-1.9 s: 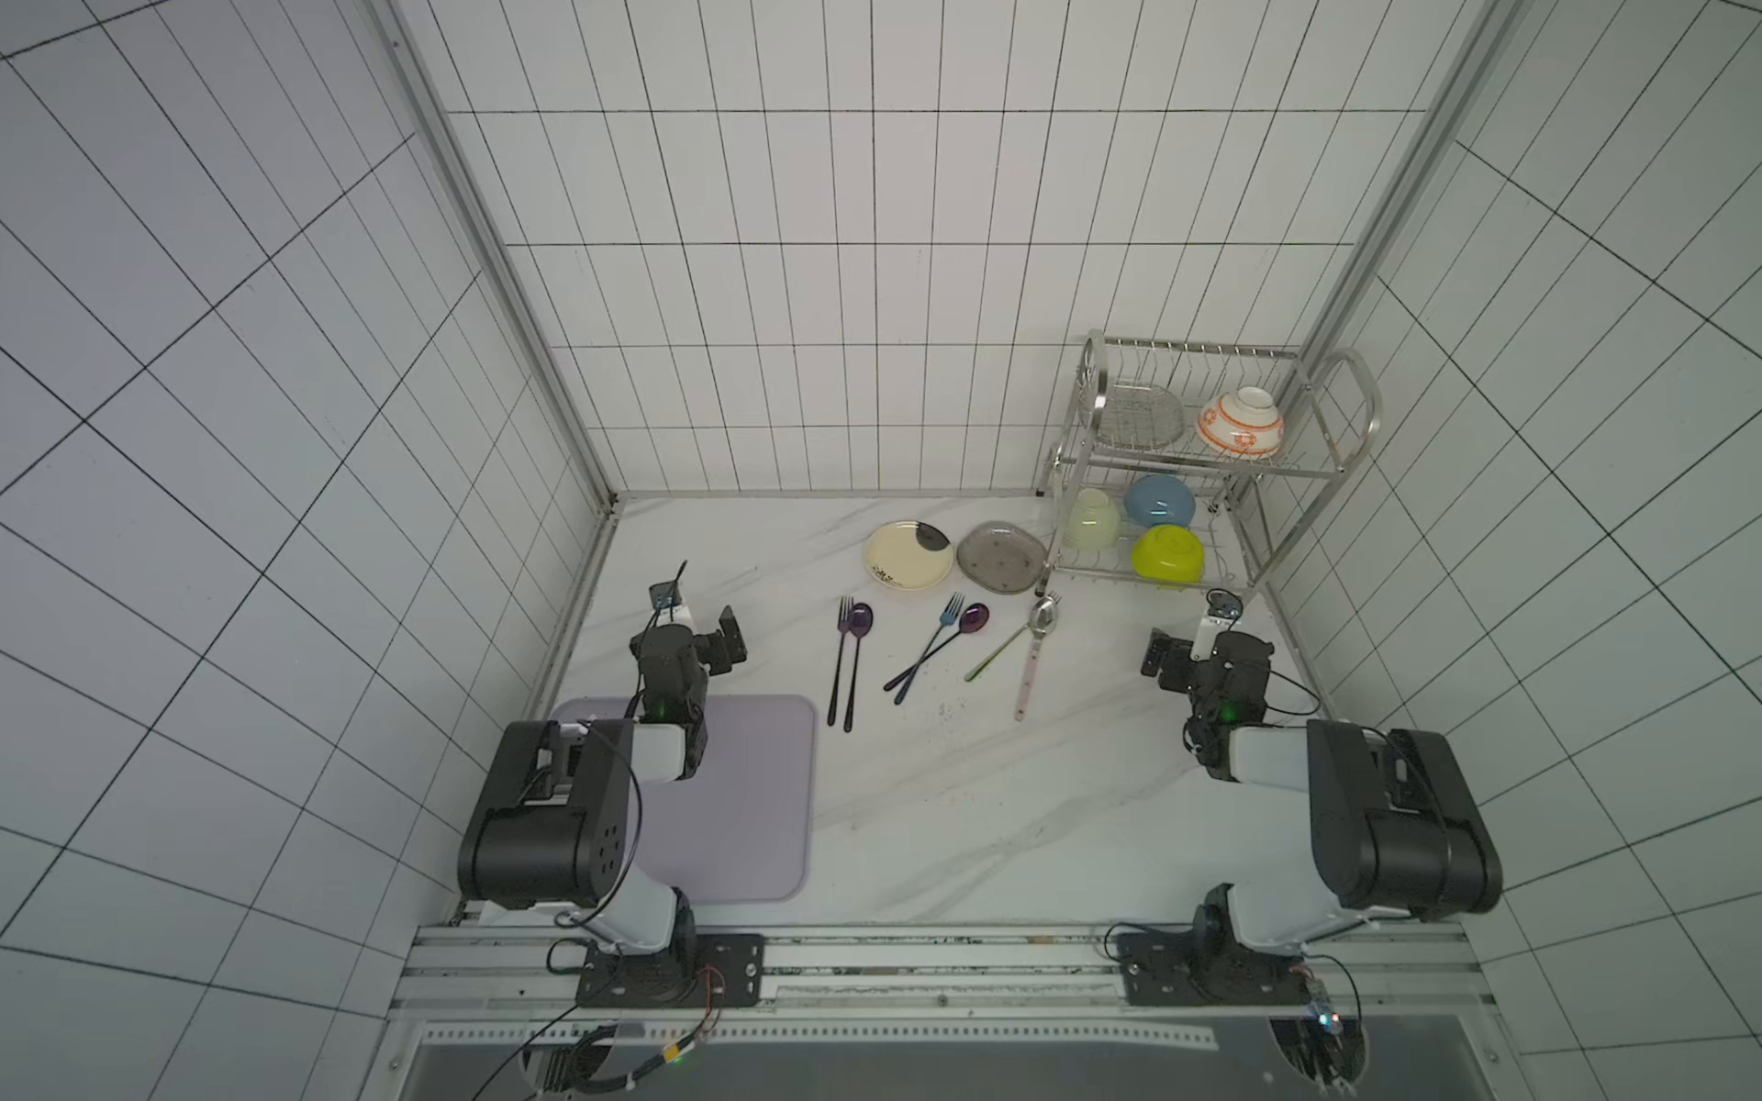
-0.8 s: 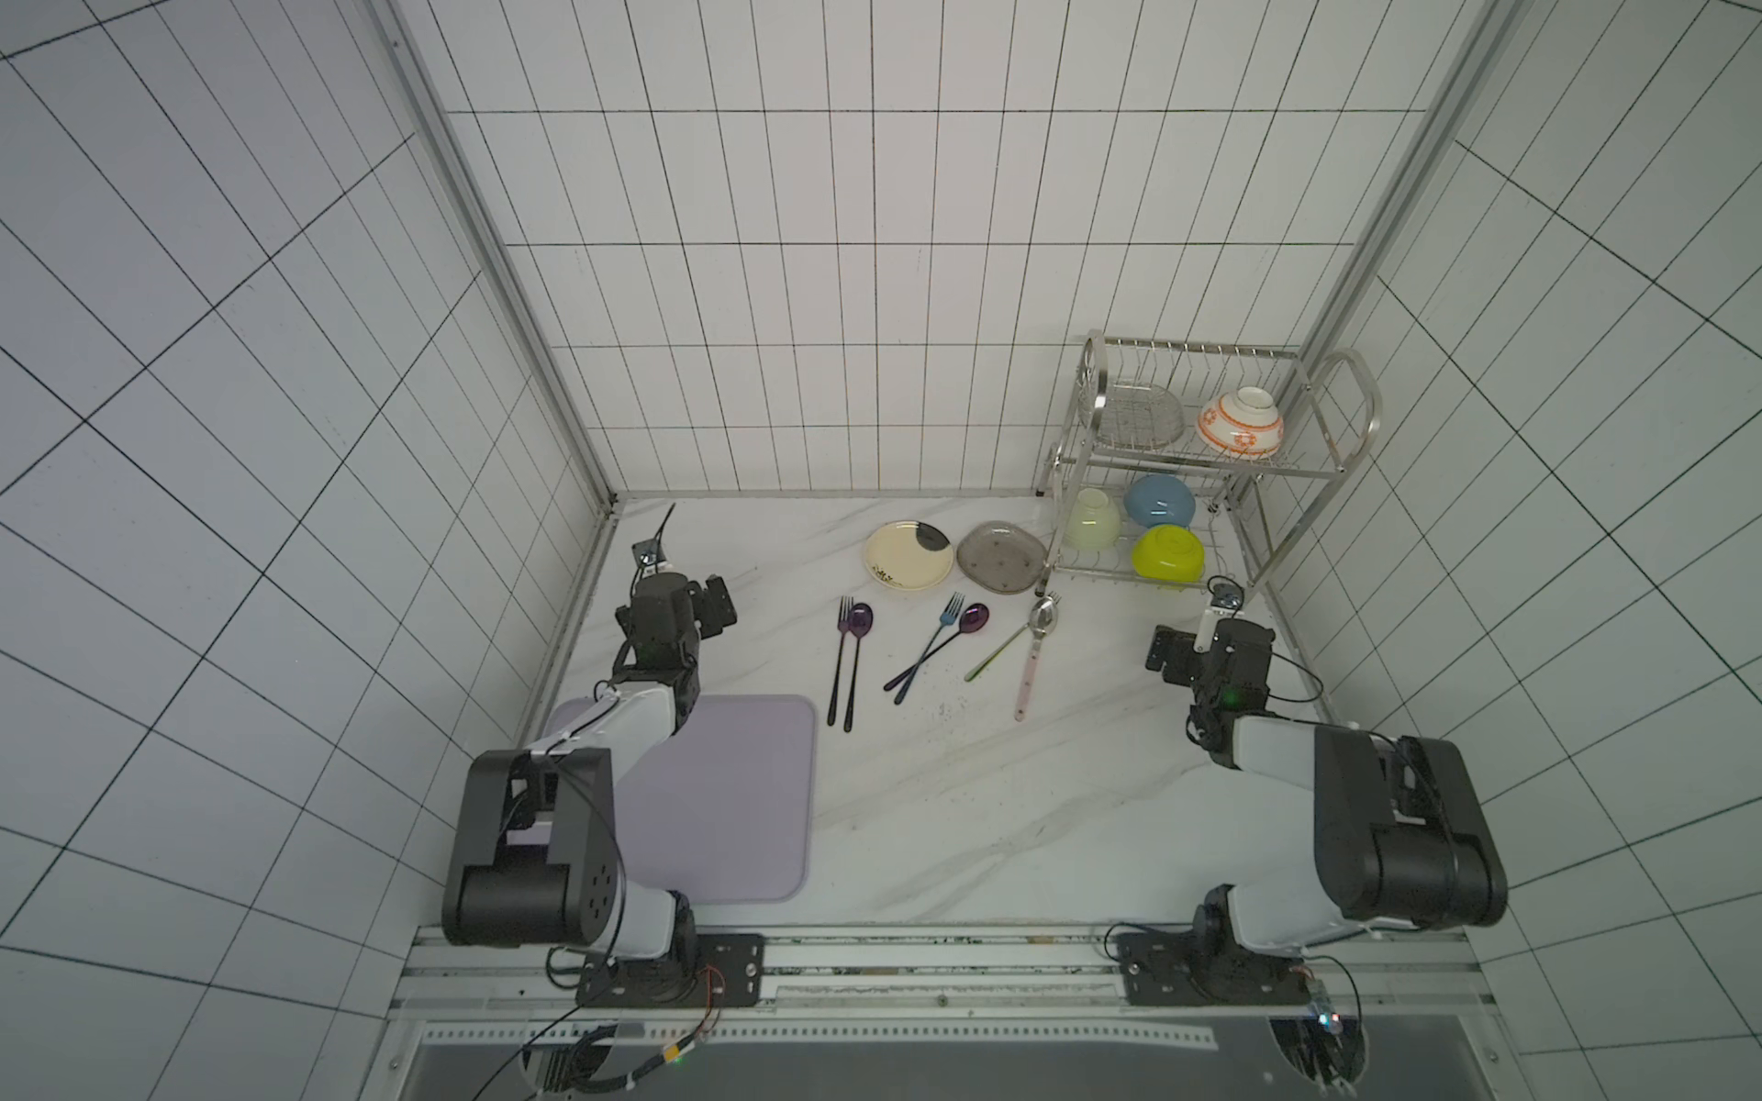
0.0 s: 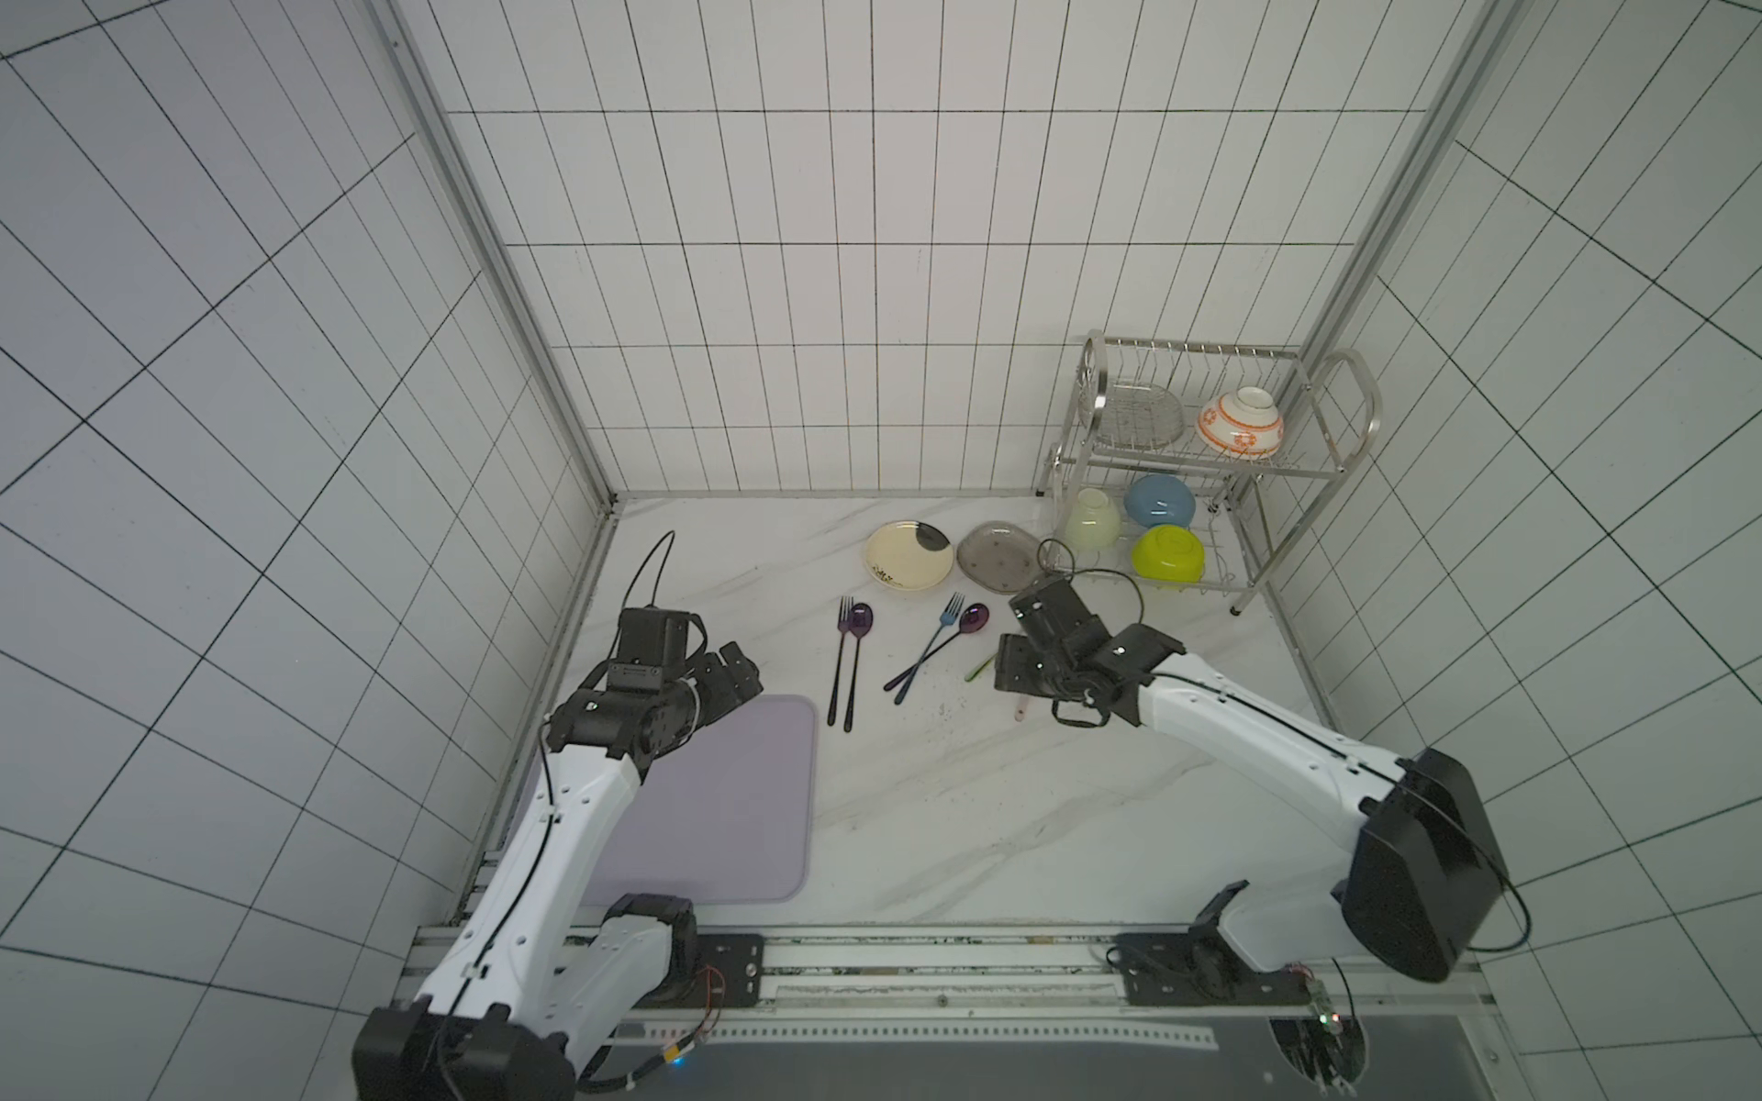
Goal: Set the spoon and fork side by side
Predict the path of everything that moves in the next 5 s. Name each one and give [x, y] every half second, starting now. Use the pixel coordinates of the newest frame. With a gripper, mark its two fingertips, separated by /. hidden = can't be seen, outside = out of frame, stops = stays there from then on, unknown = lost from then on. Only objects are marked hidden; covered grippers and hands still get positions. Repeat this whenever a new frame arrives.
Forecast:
lavender tray: [672, 798] [672, 798] [672, 798] [749, 800] [827, 802] [896, 804] [929, 806] stops
robot's left gripper: [693, 711]/[753, 671] [625, 743]/[689, 692] [617, 742]/[681, 690] [618, 741]/[681, 689] [639, 732]/[705, 685] [670, 721]/[734, 681] [677, 717]/[741, 680] [679, 719]/[744, 681] [764, 713]/[822, 695] [812, 650]/[849, 648] [824, 645]/[853, 645]
robot's right gripper: [997, 662]/[1039, 668] [821, 729]/[854, 730] [803, 752]/[825, 755] [815, 758]/[815, 758] [895, 719]/[895, 719] [1049, 772]/[1049, 772] [1073, 767]/[1073, 767] [1067, 768]/[1077, 769] [1079, 703]/[1121, 712] [1104, 717]/[1136, 723] [1097, 722]/[1125, 727]

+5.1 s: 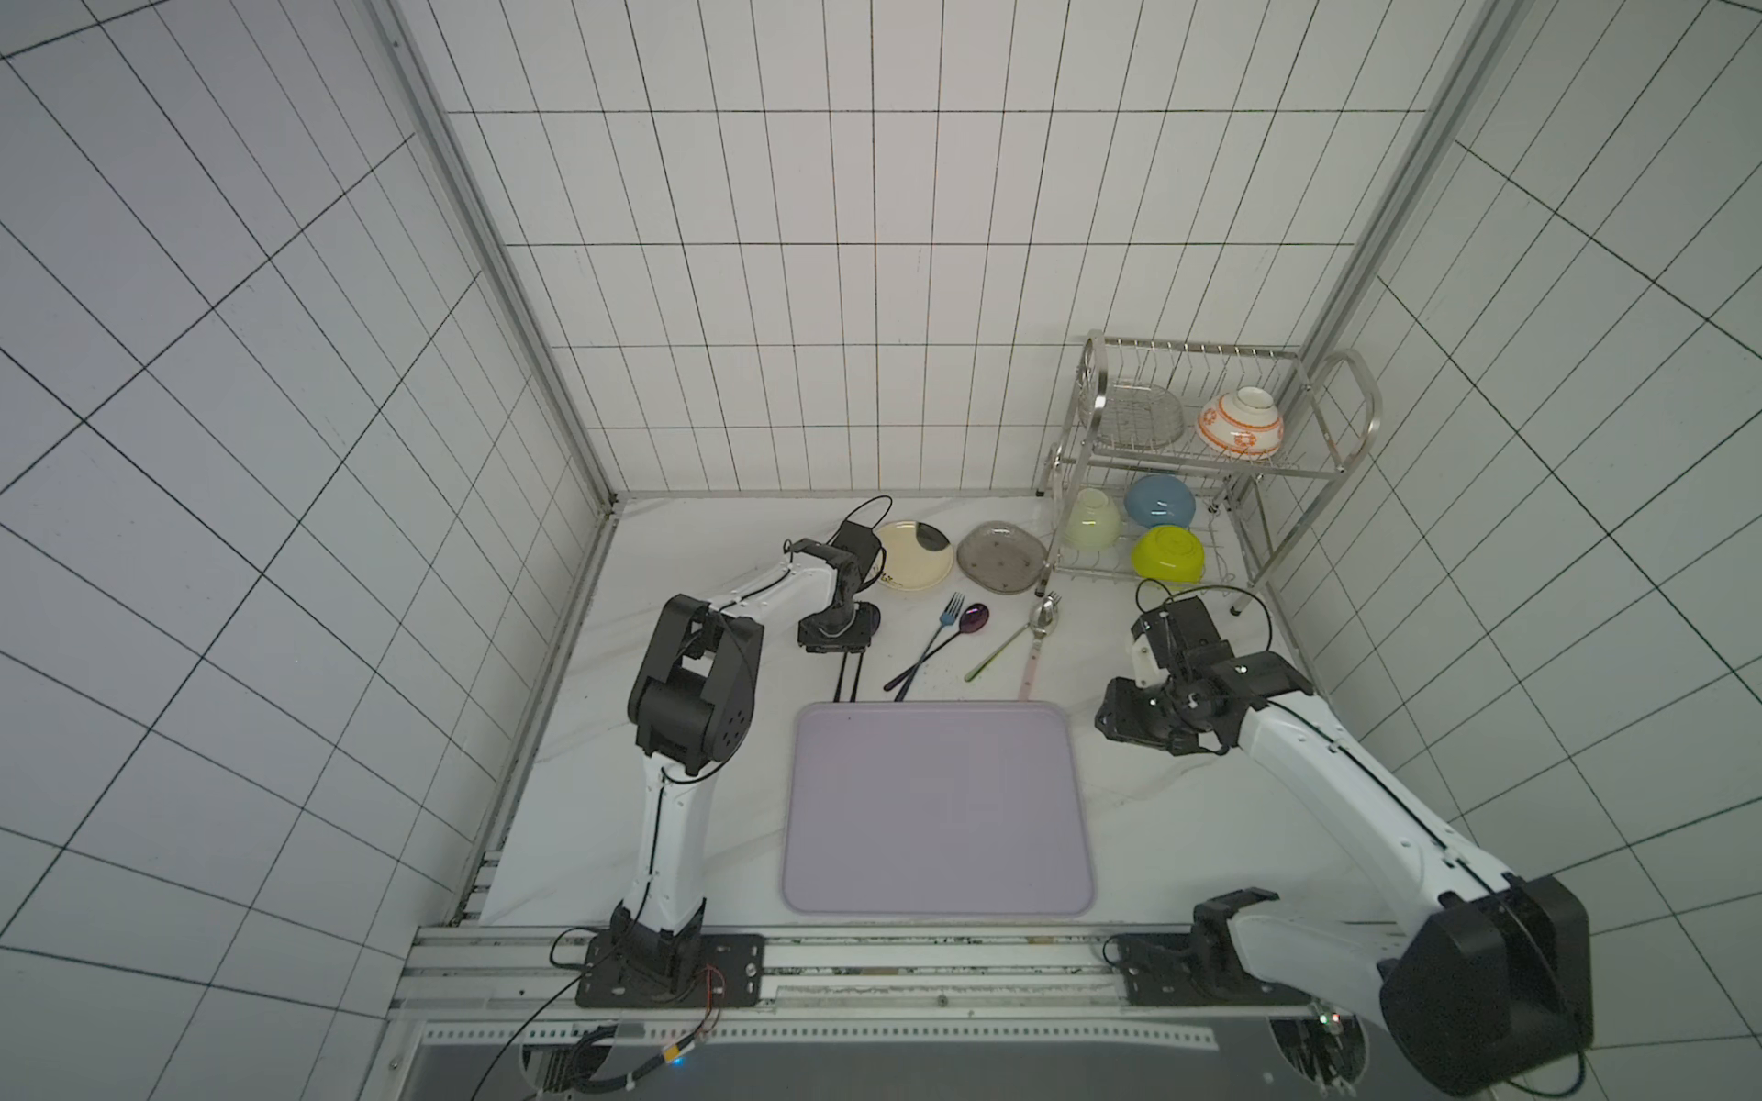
purple fork: [840, 655] [840, 655] [831, 652] [798, 639] [782, 665] [814, 786] [807, 803] stops
robot's left gripper: [827, 649]/[854, 649] [837, 651]/[856, 652] [832, 643]/[835, 643] [774, 611]/[777, 611] [788, 642]/[790, 642] [807, 783]/[810, 783] [812, 777]/[815, 777] [803, 798]/[806, 798] [800, 795]/[815, 795] [820, 701]/[870, 697] [849, 641]/[887, 637]

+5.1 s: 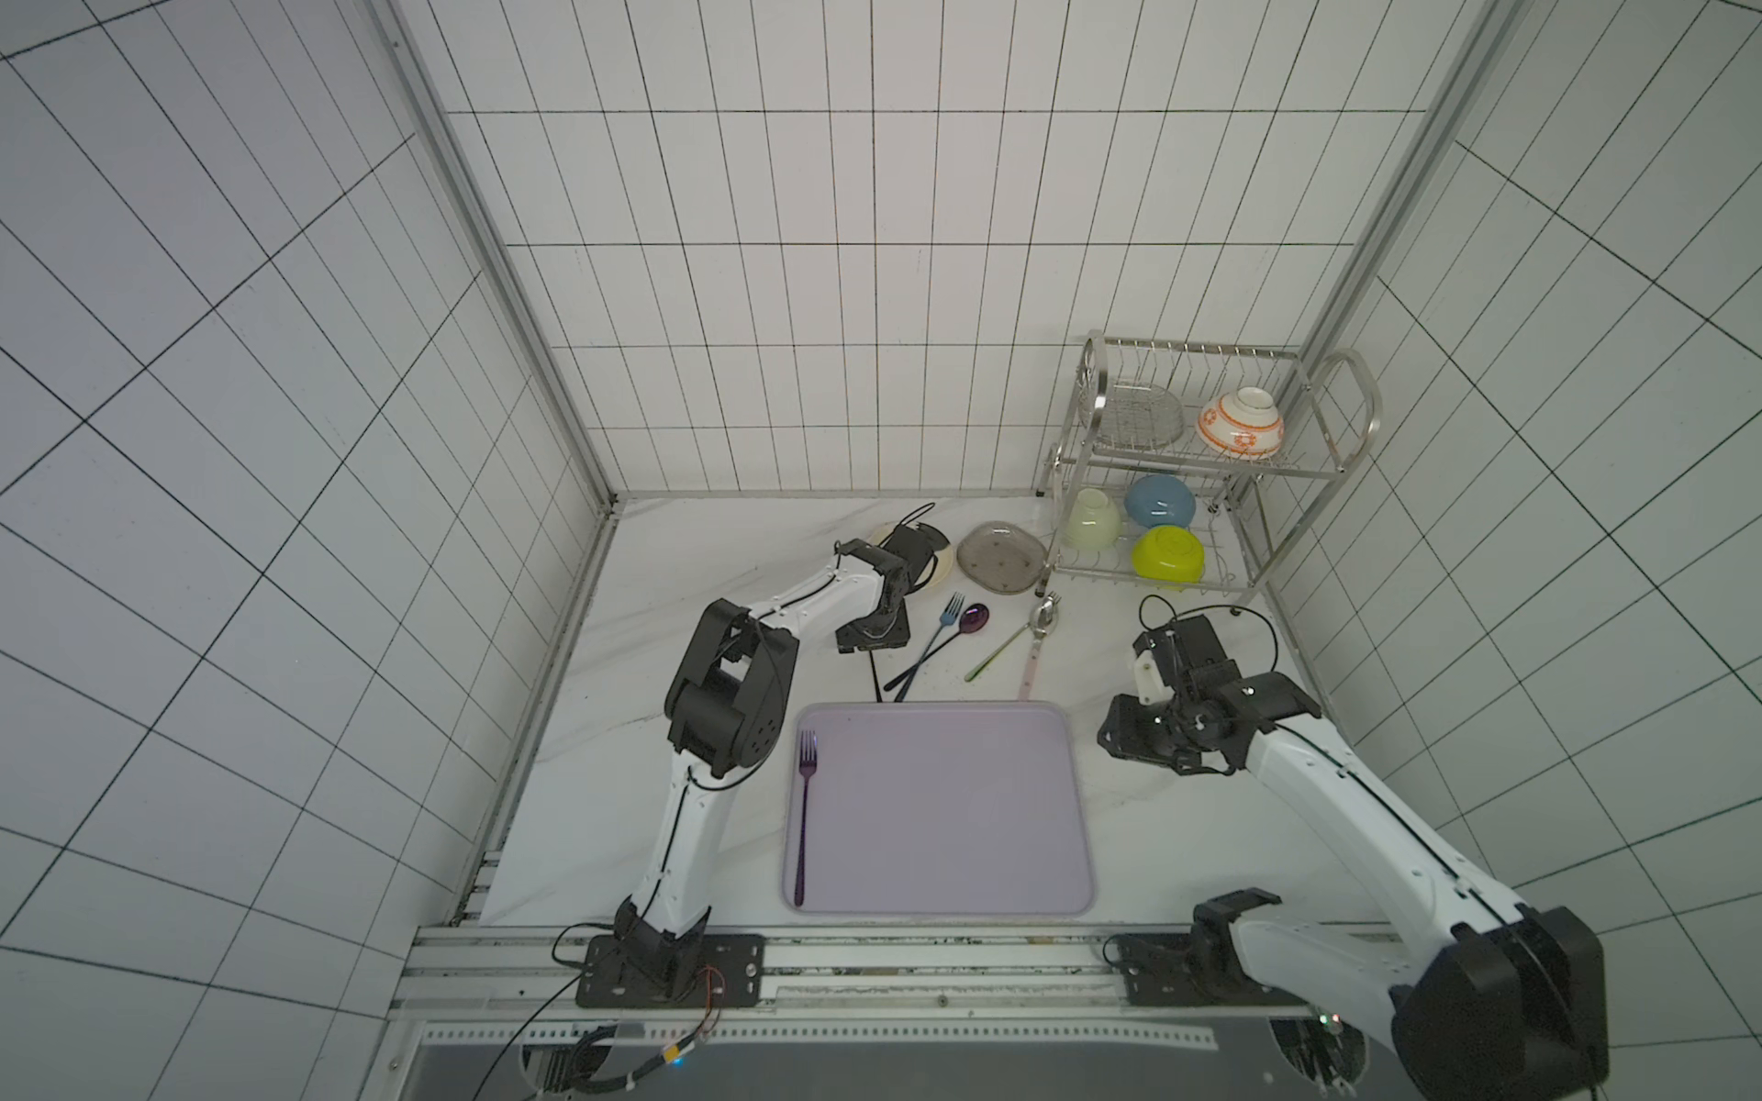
dark purple spoon: [870, 655] [870, 655] [862, 647] [840, 586] [859, 718] [840, 795] stops
robot's left gripper: [852, 645]/[886, 641] [868, 653]/[881, 651] [860, 636]/[862, 636] [842, 571]/[844, 571] [861, 690]/[864, 690] [840, 775]/[843, 775] [835, 784]/[838, 784] [836, 787]/[838, 787] stops

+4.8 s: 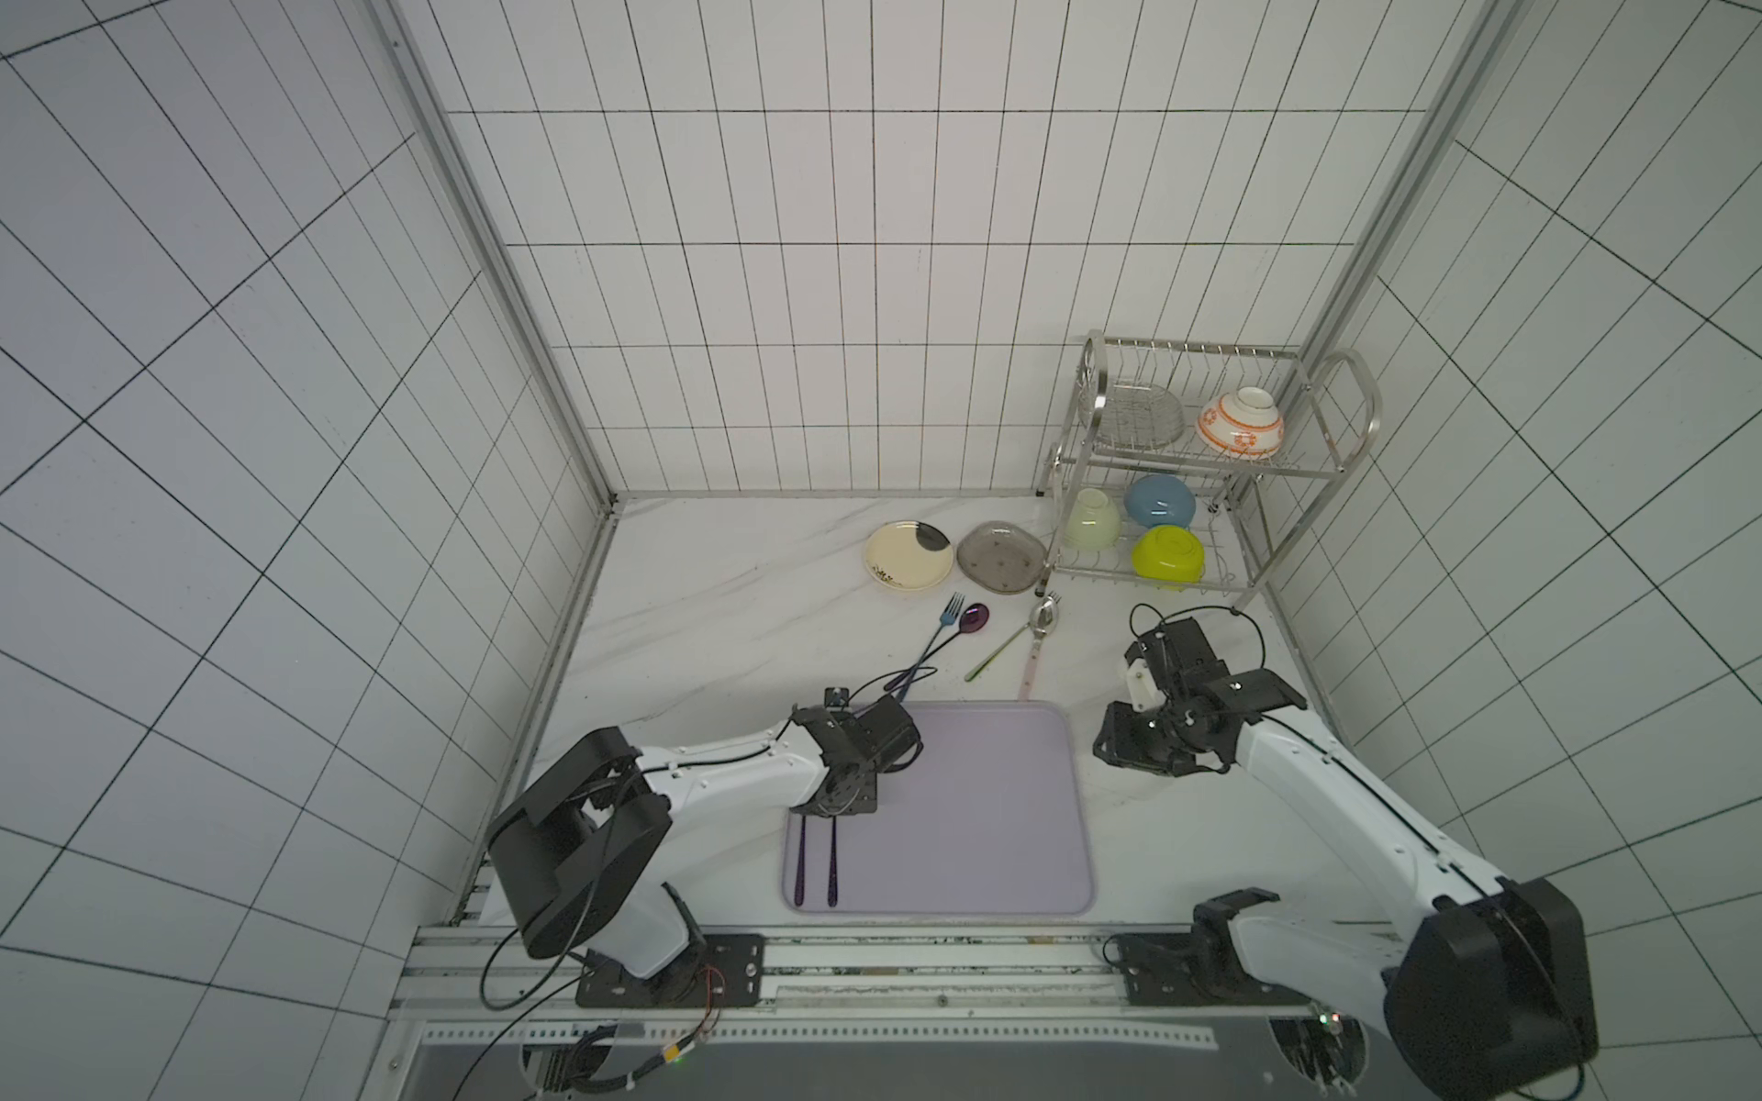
blue fork: [931, 644] [931, 644] [931, 644] [931, 644] [926, 645] [921, 655] [913, 693] [906, 732] [901, 768] [896, 805] [897, 810]
robot's left gripper: [828, 793]/[841, 793] [830, 750]/[874, 752] [863, 651]/[914, 661] [911, 619]/[944, 629] [928, 633]/[946, 639] [932, 635]/[934, 636] [907, 586]/[910, 586] [907, 704]/[910, 704] [897, 785]/[900, 785] stops

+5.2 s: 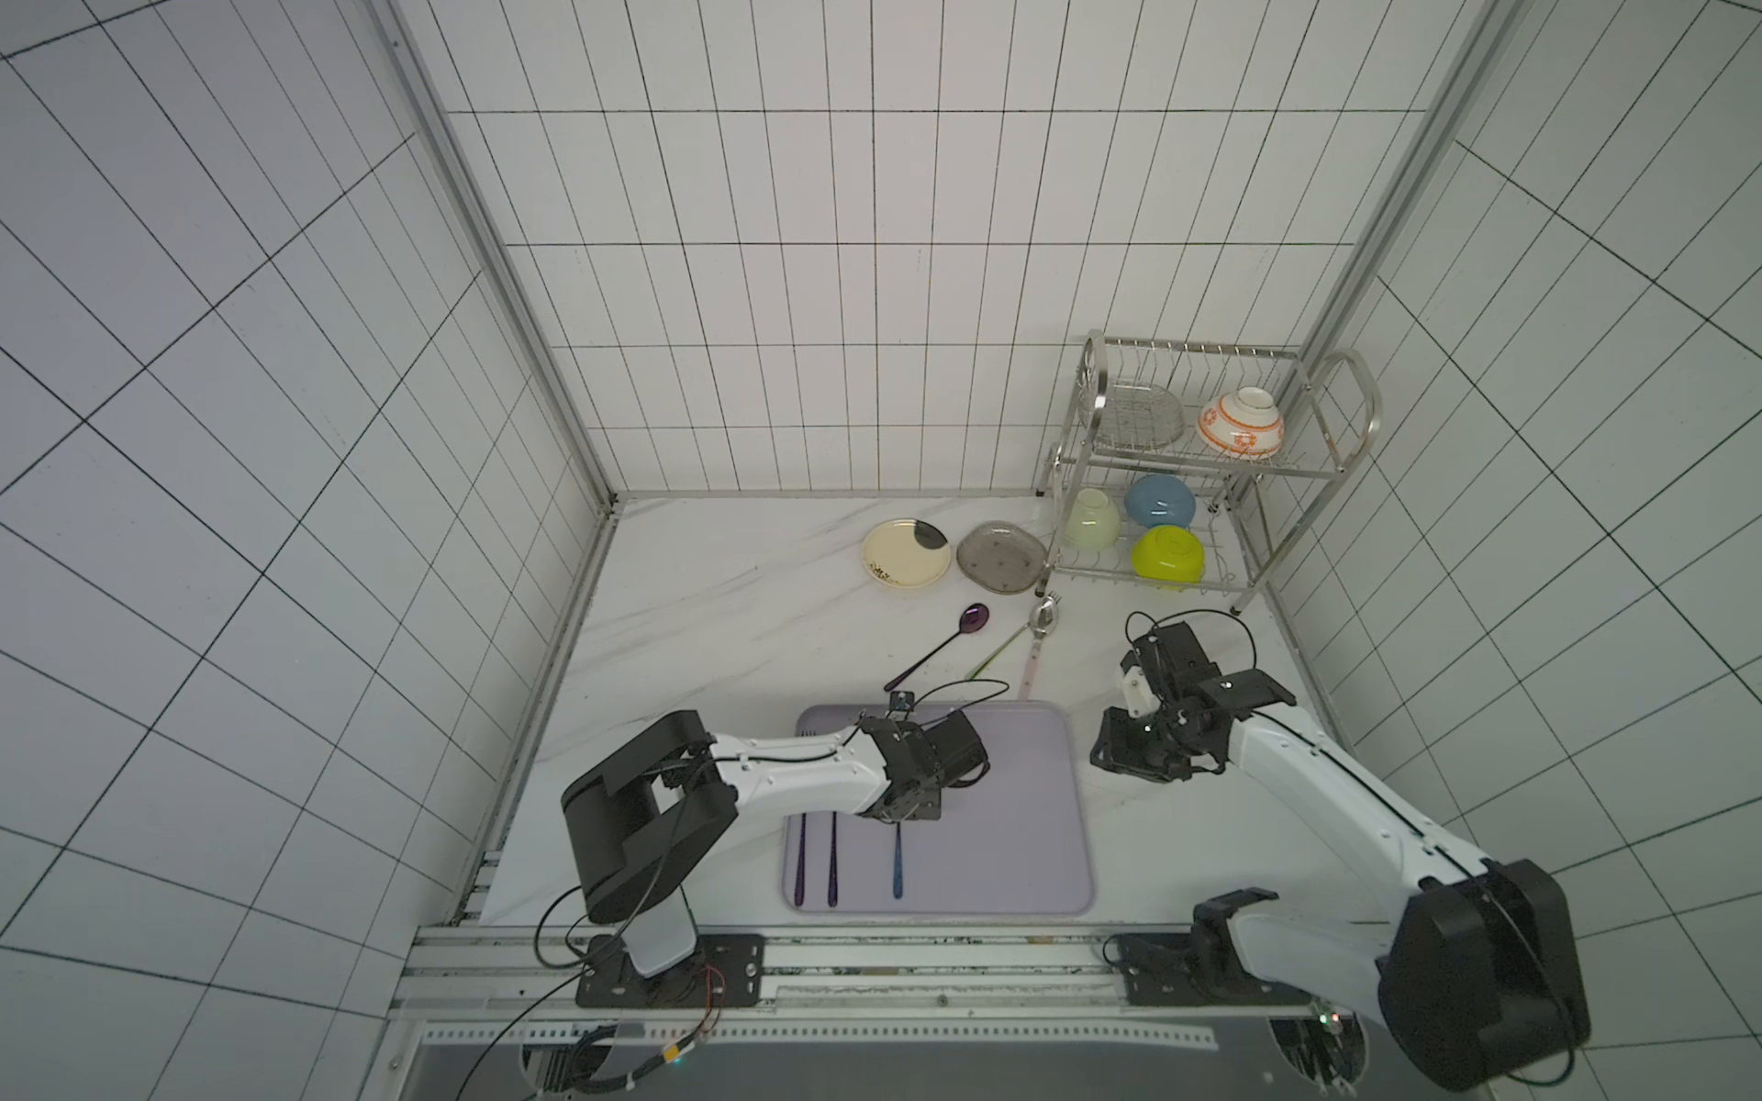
magenta spoon: [944, 641] [944, 641] [944, 641] [944, 641] [944, 641] [936, 641] [933, 683] [932, 735] [931, 788] [942, 812] [947, 809]
robot's left gripper: [896, 795]/[905, 795] [887, 794]/[916, 796] [861, 671]/[914, 675] [917, 629]/[960, 651] [934, 640]/[962, 656] [936, 641]/[938, 643] [905, 617]/[906, 618] [884, 585]/[886, 585] [923, 777]/[926, 778] [939, 803]/[942, 804] [946, 803]/[949, 803]

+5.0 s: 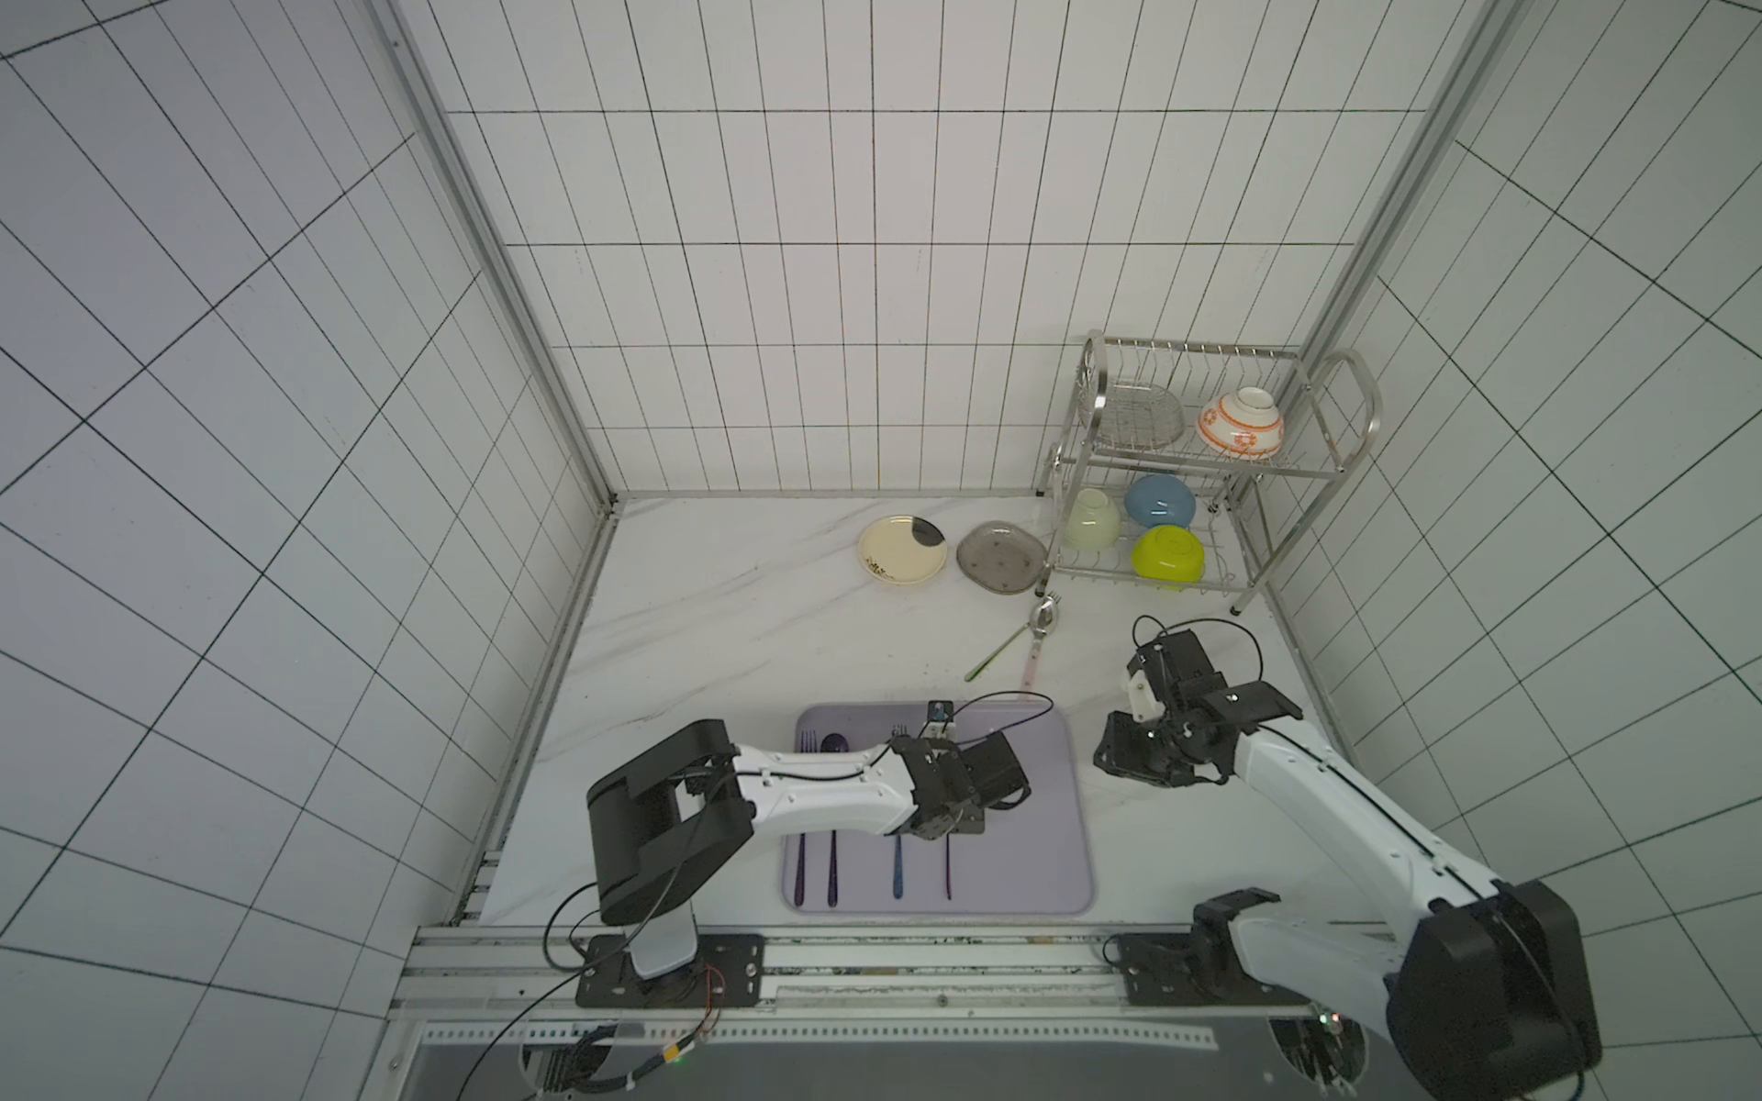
robot's left gripper: [946, 803]/[949, 803] [936, 809]/[952, 811] [882, 740]/[938, 740] [738, 757]/[804, 737] [718, 771]/[787, 744] [727, 772]/[796, 750] stops
robot's right gripper: [1095, 760]/[1118, 766] [1094, 761]/[1119, 767] [1086, 739]/[1114, 744] [974, 769]/[1001, 769] [921, 794]/[942, 795] [918, 795]/[932, 798] [927, 804]/[940, 806] stops

